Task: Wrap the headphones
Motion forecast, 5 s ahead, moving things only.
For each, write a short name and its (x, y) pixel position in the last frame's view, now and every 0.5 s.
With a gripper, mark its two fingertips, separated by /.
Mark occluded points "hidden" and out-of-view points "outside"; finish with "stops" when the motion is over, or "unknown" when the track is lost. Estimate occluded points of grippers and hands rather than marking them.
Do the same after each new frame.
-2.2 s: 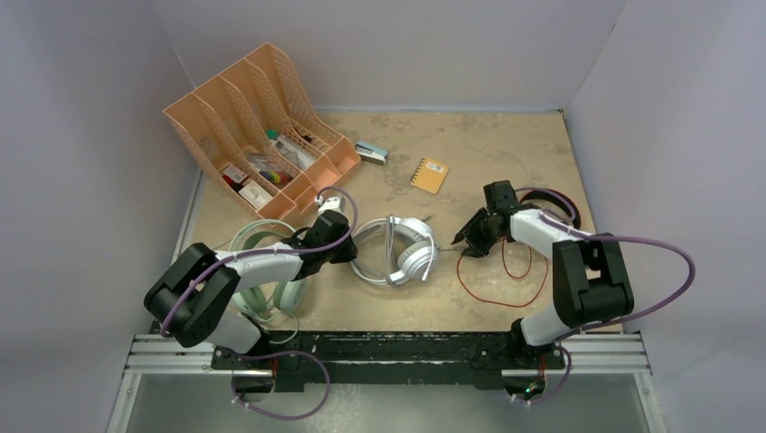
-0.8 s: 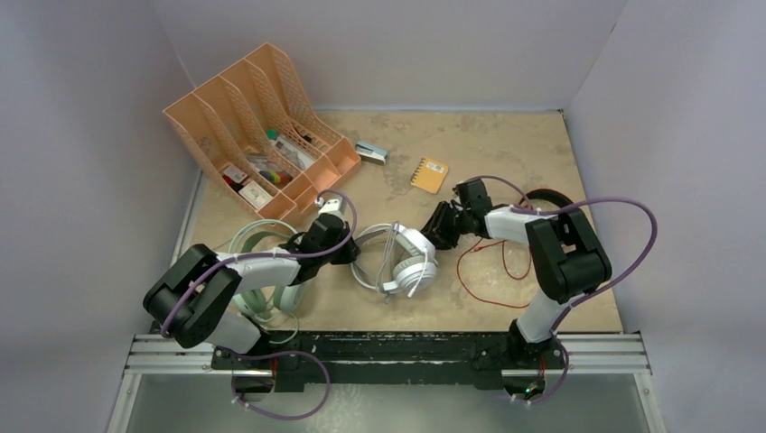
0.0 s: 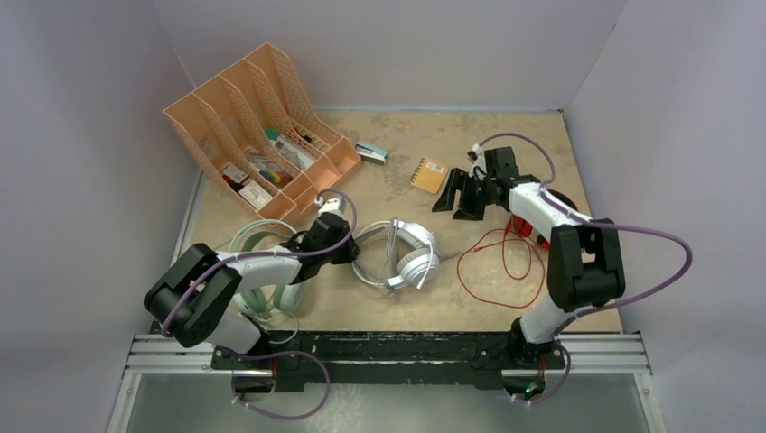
white headphones: (396, 255) (396, 255) (396, 255) (396, 257) (396, 258) (395, 259) (392, 260) (390, 261) (396, 258) (391, 256) (375, 230)
robot's left gripper: (355, 251)/(358, 251) (357, 252)/(360, 252) (358, 254)/(360, 253) (357, 254)/(360, 254) (356, 254)/(359, 254) (356, 253)/(358, 253) (356, 254)/(359, 253) (344, 256)/(358, 255) (350, 251)/(354, 251) (344, 247)/(346, 247) (320, 226)/(322, 226)
robot's right gripper: (434, 210)/(453, 217) (425, 216)/(444, 220) (442, 230)/(469, 237) (436, 239)/(457, 249) (437, 235)/(447, 239) (426, 237)/(427, 237) (430, 240)/(436, 242) (448, 231)/(463, 234) (448, 224)/(465, 227) (449, 221)/(476, 225) (445, 217)/(471, 222)

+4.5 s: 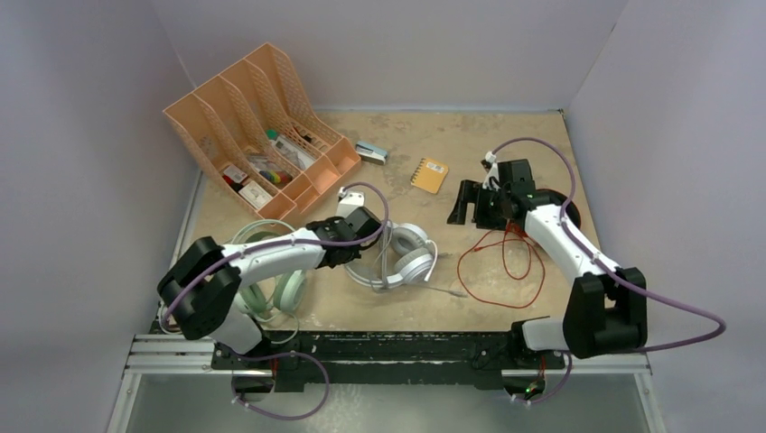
white headphones: (390, 256) (374, 228) (371, 196) (372, 179) (373, 175) (375, 174) (376, 172) (375, 176) (379, 201) (401, 239) (404, 255)
robot's left gripper: (343, 246)/(345, 246) (319, 224)/(321, 225) (315, 187)/(318, 187) (314, 171)/(316, 171) (314, 170)/(317, 170) (316, 170)/(319, 170) (318, 170)/(321, 169) (321, 170)/(324, 170) (326, 185)/(329, 185) (355, 226)/(358, 227) (361, 249)/(363, 250)
robot's right gripper: (450, 221)/(477, 225) (445, 217)/(471, 222) (419, 211)/(439, 228) (389, 217)/(401, 249) (373, 222)/(382, 256) (362, 231)/(370, 260) (361, 230)/(364, 247) (360, 231)/(361, 234) (384, 211)/(384, 212) (406, 204)/(406, 204) (405, 218)/(405, 218)

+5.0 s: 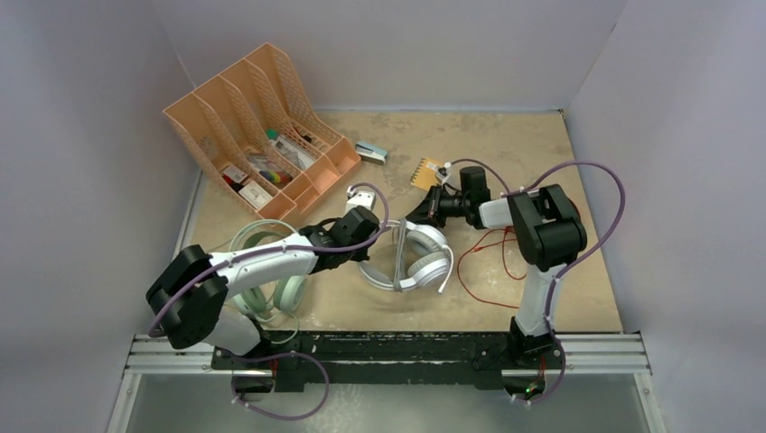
white headphones: (405, 256) (397, 271) stops
red and black headphones: (546, 220) (546, 220) (546, 220) (546, 220) (546, 220) (539, 221) (532, 220) (488, 201) (440, 181) (406, 163) (394, 173)
robot's left gripper: (361, 250)/(363, 250) (355, 264)/(357, 265) (339, 263)/(361, 268) (336, 224)/(365, 229) (317, 183)/(348, 188) (324, 190)/(354, 197) (321, 184)/(351, 189) (338, 172)/(366, 174) (362, 137)/(391, 137) (351, 159)/(378, 163) (340, 166)/(363, 169)
robot's right gripper: (405, 219)/(405, 219) (410, 209)/(416, 212) (426, 198)/(442, 200) (459, 191)/(491, 190) (542, 204)/(572, 225) (546, 230)/(571, 254) (541, 238)/(552, 247) (524, 156)/(540, 158) (448, 128)/(460, 116) (420, 151)/(429, 137) (406, 159)/(414, 145)

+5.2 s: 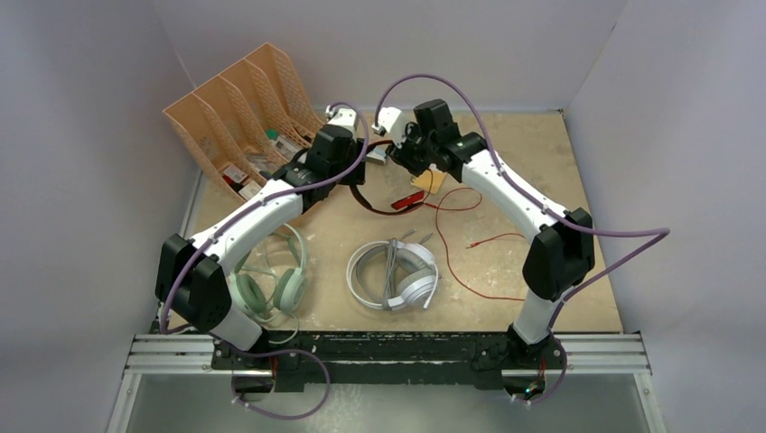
red and black headphones: (390, 177) (387, 176) (383, 174) (379, 171) (371, 138) (363, 99) (355, 61) (341, 45) (336, 38) (343, 42) (348, 53)
robot's left gripper: (342, 167)/(362, 169) (342, 168)/(361, 170) (349, 170)/(354, 170) (343, 169)/(346, 170) (324, 129)/(327, 128) (322, 96)/(325, 95) (316, 85)/(319, 84) (306, 75)/(308, 73) (310, 70)/(312, 67) (333, 74)/(335, 72) (346, 90)/(347, 88)
robot's right gripper: (405, 163)/(412, 149) (401, 164)/(408, 150) (399, 160)/(407, 146) (405, 153)/(435, 127) (457, 151)/(488, 147) (419, 172)/(436, 169) (410, 183)/(428, 178) (414, 178)/(427, 175) (396, 165)/(402, 164) (388, 165)/(388, 165) (385, 172)/(385, 172)

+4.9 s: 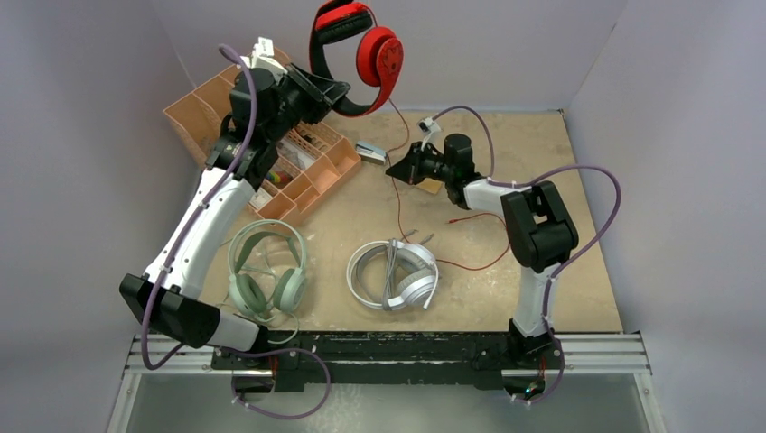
red and black headphones: (357, 57) (323, 42) (291, 37) (276, 46) (287, 65) (308, 94) (337, 131) (376, 169) (373, 186) (379, 193) (386, 154)
robot's left gripper: (346, 87)/(348, 85) (317, 75)/(318, 73) (264, 71)/(266, 68) (237, 85)/(240, 82) (242, 96)/(245, 94) (261, 117)/(263, 115) (295, 140)/(298, 140) (340, 169)/(343, 169) (337, 174)/(340, 175) (350, 180)/(352, 182) (371, 163)/(373, 163)
robot's right gripper: (387, 171)/(387, 171) (378, 192)/(379, 192) (378, 210)/(378, 209) (396, 207)/(396, 207) (413, 179)/(413, 179) (419, 149)/(419, 148) (424, 120)/(425, 119) (412, 90)/(412, 89) (422, 97)/(422, 97) (427, 96)/(427, 96) (400, 129)/(401, 129)

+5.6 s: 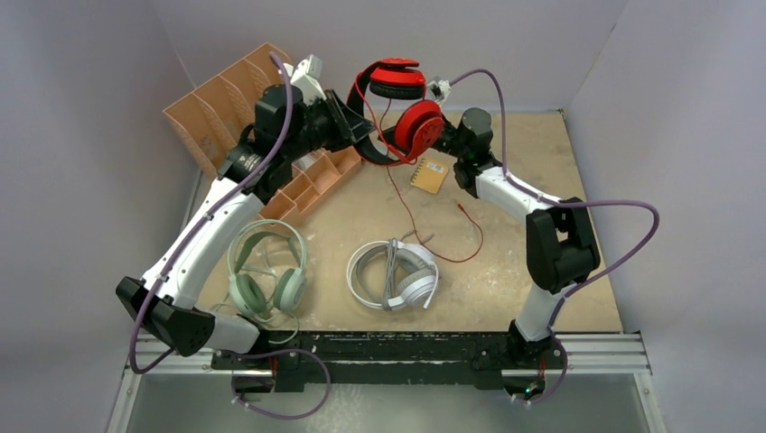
red and black headphones: (395, 110) (394, 100) (394, 99) (387, 96) (374, 96) (353, 68) (327, 66) (340, 106) (363, 149) (385, 182) (398, 196)
robot's left gripper: (372, 126)/(375, 126) (369, 118)/(371, 117) (367, 118)/(369, 117) (357, 123)/(360, 122) (335, 113)/(338, 112) (305, 86)/(309, 85) (275, 87)/(278, 85) (293, 119)/(296, 118) (322, 149)/(325, 150) (349, 168)/(352, 169) (366, 172)/(368, 174)
robot's right gripper: (379, 136)/(381, 133) (366, 148)/(372, 138) (351, 166)/(361, 154) (389, 164)/(390, 163) (414, 173)/(414, 173) (402, 208)/(402, 208) (416, 215)/(416, 214) (419, 177)/(419, 177) (413, 111)/(413, 111) (397, 88)/(397, 88) (400, 96)/(400, 96)

